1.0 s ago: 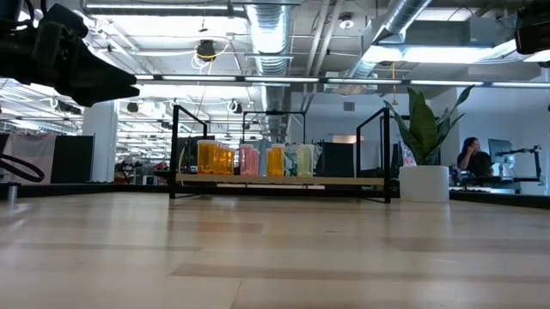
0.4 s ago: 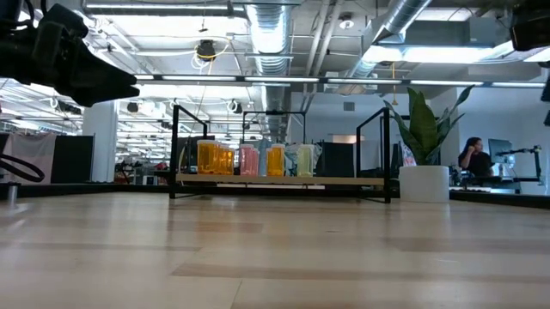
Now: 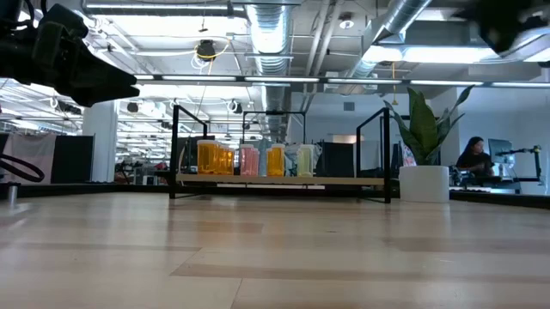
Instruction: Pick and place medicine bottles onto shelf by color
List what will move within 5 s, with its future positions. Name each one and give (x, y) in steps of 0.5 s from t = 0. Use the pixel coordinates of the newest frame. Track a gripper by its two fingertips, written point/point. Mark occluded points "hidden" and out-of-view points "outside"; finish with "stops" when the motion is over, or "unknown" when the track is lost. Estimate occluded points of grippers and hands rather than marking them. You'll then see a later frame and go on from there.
robot's right gripper: outside/(448, 27) outside (412, 4)/(407, 24) (418, 20)/(417, 35) (423, 29)/(423, 43) (425, 43)/(424, 57) (420, 58)/(420, 72) (417, 89)/(417, 100) (417, 96)/(418, 106) stops

